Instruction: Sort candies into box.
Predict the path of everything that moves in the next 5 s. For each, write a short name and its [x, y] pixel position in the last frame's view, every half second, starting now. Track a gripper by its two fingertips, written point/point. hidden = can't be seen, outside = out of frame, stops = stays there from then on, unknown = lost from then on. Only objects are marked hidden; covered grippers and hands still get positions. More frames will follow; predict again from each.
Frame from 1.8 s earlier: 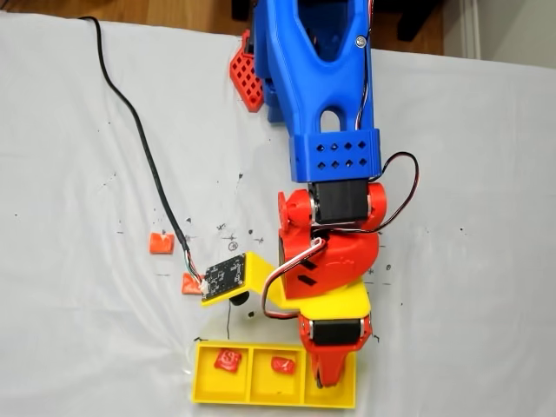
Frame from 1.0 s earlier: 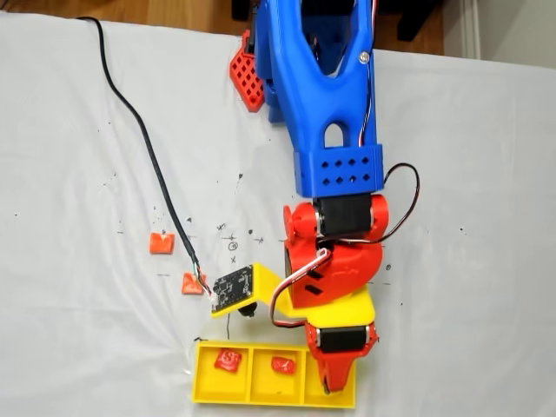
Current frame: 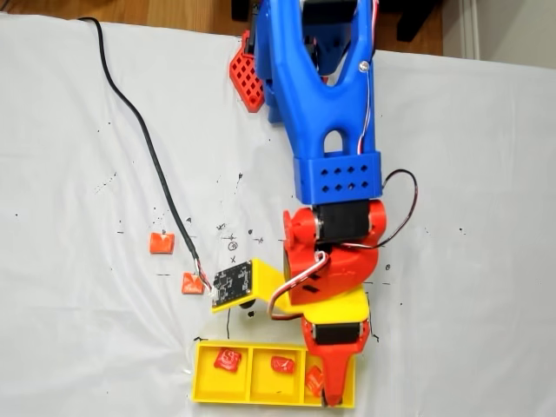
gripper: [361, 395]/[298, 396] [341, 377]/[333, 377] [305, 301]/[305, 301] [245, 280]/[245, 280] [191, 299]/[191, 299] [190, 303]/[189, 303] [194, 313]/[154, 319] [200, 309]/[142, 321] [202, 307]/[145, 321] [207, 300]/[154, 314] [204, 308]/[156, 320]

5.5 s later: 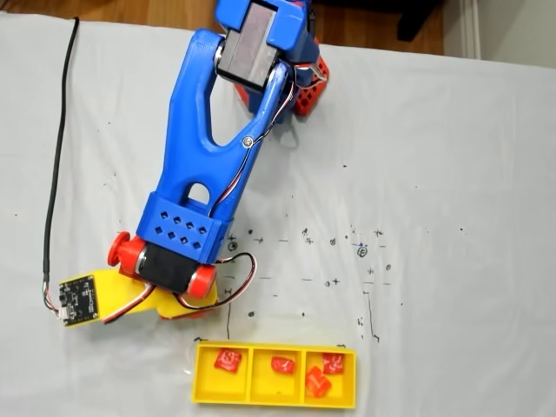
gripper: [206, 317]/[172, 325] [207, 320]/[189, 324] [212, 304]/[193, 308] [254, 353]/[233, 354] [300, 388]/[278, 389] [299, 397]/[278, 397] [299, 401]/[233, 403] [299, 399]/[274, 400] [271, 374]/[271, 374] [207, 305]/[207, 305] [175, 278]/[175, 278]

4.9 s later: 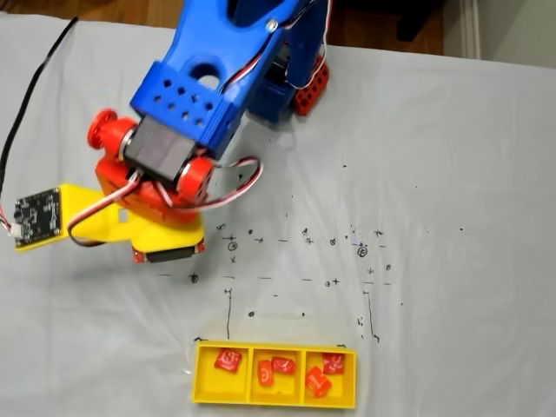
gripper: [177, 276]/[177, 276] [148, 270]/[147, 270] [147, 269]/[107, 276] [153, 265]/[95, 279] [162, 263]/[113, 276] [161, 276]/[115, 288] [162, 280]/[144, 284] [177, 325]/[157, 328] [223, 383]/[202, 383] [232, 393]/[211, 394] [236, 394]/[216, 394]

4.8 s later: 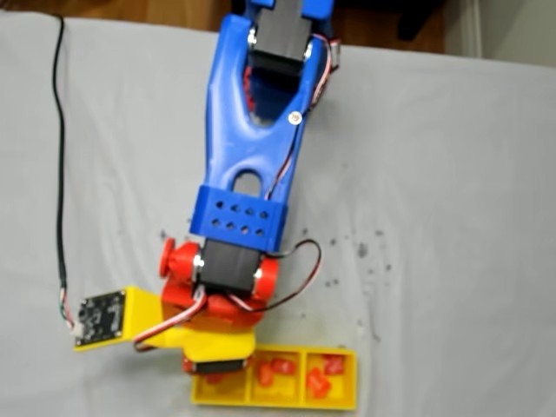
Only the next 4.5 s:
gripper: [235, 394]/[215, 394] [242, 397]/[222, 397] [242, 400]/[205, 400] [243, 397]/[182, 398] [241, 396]/[235, 396] [284, 328]/[284, 328] [313, 244]/[313, 244] [316, 224]/[316, 224] [305, 224]/[303, 224] [291, 218]/[291, 218]

